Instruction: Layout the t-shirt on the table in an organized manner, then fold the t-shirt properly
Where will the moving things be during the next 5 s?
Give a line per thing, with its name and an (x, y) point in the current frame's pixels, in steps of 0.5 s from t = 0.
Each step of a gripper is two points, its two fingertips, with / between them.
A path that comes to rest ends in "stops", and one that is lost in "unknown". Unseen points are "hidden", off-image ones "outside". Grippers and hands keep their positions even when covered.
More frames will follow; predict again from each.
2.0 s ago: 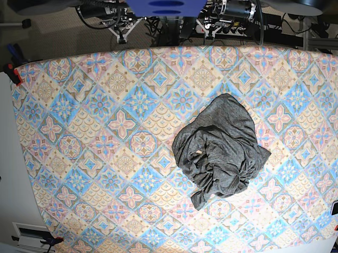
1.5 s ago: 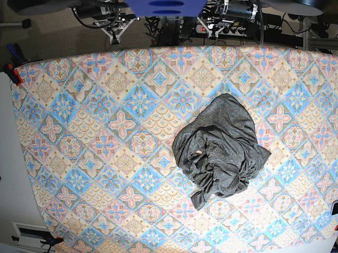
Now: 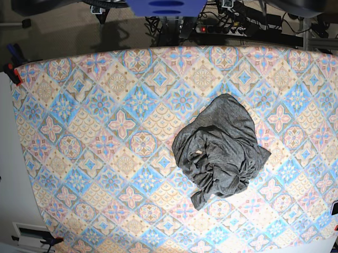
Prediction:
grey t-shirt: (220, 150) (220, 150) (220, 150) (220, 150) (220, 150) (220, 150) (220, 150) (220, 150) (215, 149) (207, 148) (198, 147)
robot's left gripper: (220, 17)/(219, 17) (231, 36)/(231, 36) (238, 57)/(235, 57) (243, 103)/(237, 103) (256, 118)/(250, 118) (258, 158)/(253, 158) (251, 151)/(238, 150) (240, 155)/(228, 154) (225, 152)/(222, 151) (205, 163)/(204, 162) (167, 157)/(166, 156)
robot's right gripper: (103, 21)/(103, 21) (97, 35)/(97, 35) (77, 49)/(77, 49) (79, 71)/(65, 69) (108, 82)/(94, 82) (130, 96)/(116, 98) (123, 97)/(109, 98) (124, 95)/(110, 96) (121, 95)/(108, 96) (122, 91)/(109, 92) (122, 91)/(108, 92)

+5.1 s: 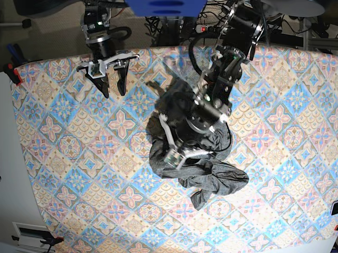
grey t-shirt: (196, 147) (201, 147) (190, 145) (180, 145) (175, 145) stops
robot's left gripper: (170, 161)/(169, 160) (200, 155)/(198, 155) (140, 152)/(139, 151) (107, 151)/(107, 150) (95, 131)/(89, 112) (149, 150)/(134, 134) (225, 127)/(206, 116) (237, 107)/(218, 98) stops
robot's right gripper: (121, 91)/(108, 92) (120, 97)/(107, 98) (119, 89)/(106, 90) (109, 84)/(96, 84) (108, 84)/(96, 84) (102, 83)/(89, 83) (102, 118)/(90, 120) (87, 134)/(76, 135) (87, 136)/(76, 137) (102, 137)/(91, 137) (109, 127)/(98, 127)

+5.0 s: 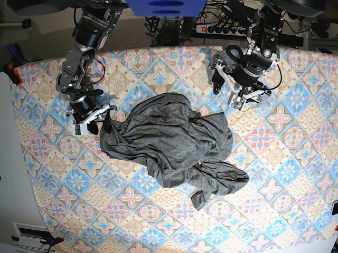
grey t-shirt: (175, 145) (177, 146) (175, 149) (150, 159) (144, 160) (144, 160) (142, 161) (139, 162) (142, 155) (158, 154) (171, 160)
robot's left gripper: (236, 108)/(216, 99) (235, 107)/(216, 98) (228, 107)/(208, 99) (219, 106)/(199, 97) (197, 130)/(182, 116) (183, 140)/(173, 131) (178, 130)/(169, 123) (172, 153)/(171, 152) (219, 167)/(219, 167) (276, 178)/(275, 178) (285, 193)/(284, 193)
robot's right gripper: (109, 127)/(98, 127) (125, 137)/(115, 138) (98, 155)/(97, 155) (61, 173)/(60, 173) (64, 162)/(63, 162) (63, 151)/(62, 150) (62, 152)/(61, 152) (62, 152)/(61, 152) (36, 170)/(35, 169) (33, 179)/(32, 179) (55, 179)/(53, 179)

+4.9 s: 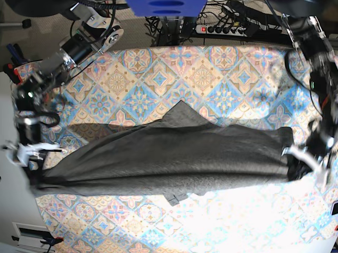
grey t-shirt: (171, 156) (172, 174) (161, 215) (137, 191) (147, 159) (148, 154) stops
robot's left gripper: (290, 184)/(290, 183) (263, 230)/(262, 230) outside (248, 247)/(247, 247) (228, 154)/(227, 154) (225, 113)/(225, 112) (238, 119)/(226, 109) (227, 132)/(213, 122) (228, 127)/(214, 117) (227, 123)/(213, 113) (227, 118)/(214, 109)
robot's right gripper: (39, 182)/(38, 182) (66, 209)/(65, 209) (51, 243)/(50, 242) (43, 189)/(42, 188) (70, 136)/(69, 136) (76, 120)/(76, 120) (66, 121)/(55, 118) (85, 129)/(73, 128) (87, 169)/(74, 170) (79, 175)/(68, 174) (92, 173)/(81, 173)

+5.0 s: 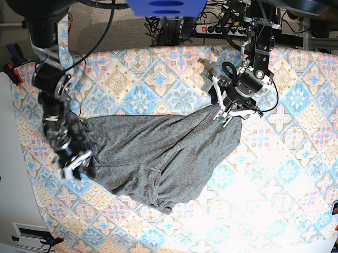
robot's right gripper: (92, 173)/(81, 173) (96, 160)/(85, 162) (99, 156)/(92, 158) (88, 174)/(87, 174) (89, 164)/(87, 164) (78, 145)/(77, 145) (85, 135)/(65, 139) (105, 146)/(85, 150) (122, 152)/(103, 159) (132, 151)/(113, 159) (145, 134)/(127, 143)

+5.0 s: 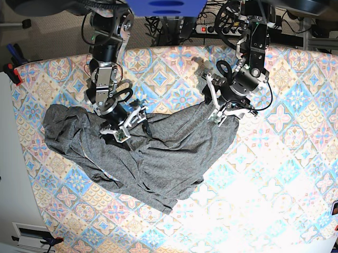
grey t-shirt: (144, 149) (144, 149) (138, 144) (135, 142) (134, 141) (134, 142) (141, 144) (149, 142) (152, 141) stops
robot's left gripper: (221, 118)/(207, 109) (221, 120)/(207, 110) (221, 120)/(207, 110) (222, 139)/(208, 129) (190, 161)/(178, 151) (191, 151)/(180, 142) (216, 145)/(205, 139) (243, 133)/(231, 129) (246, 132)/(234, 127) stops
robot's right gripper: (145, 134)/(127, 143) (132, 140)/(132, 141) (120, 124)/(119, 124) (123, 101)/(123, 102) (112, 105)/(100, 110) (106, 113)/(93, 117) (142, 136)/(131, 144) (164, 144)/(154, 153) (173, 127)/(165, 137) (172, 128)/(171, 129) (167, 146)/(166, 147)

